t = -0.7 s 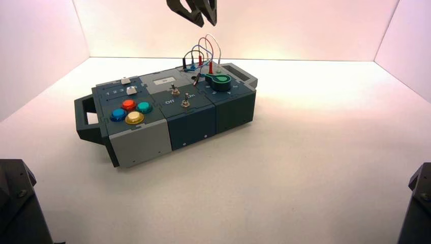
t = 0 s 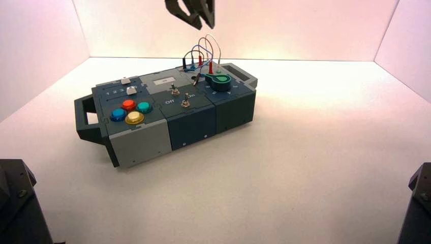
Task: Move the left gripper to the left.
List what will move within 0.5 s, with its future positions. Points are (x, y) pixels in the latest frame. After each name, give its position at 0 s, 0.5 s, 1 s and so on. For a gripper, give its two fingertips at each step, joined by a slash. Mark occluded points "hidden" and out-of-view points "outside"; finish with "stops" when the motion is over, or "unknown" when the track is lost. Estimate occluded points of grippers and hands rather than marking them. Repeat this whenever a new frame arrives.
robot's left gripper: (190, 22)/(218, 19) (166, 23)/(192, 22)

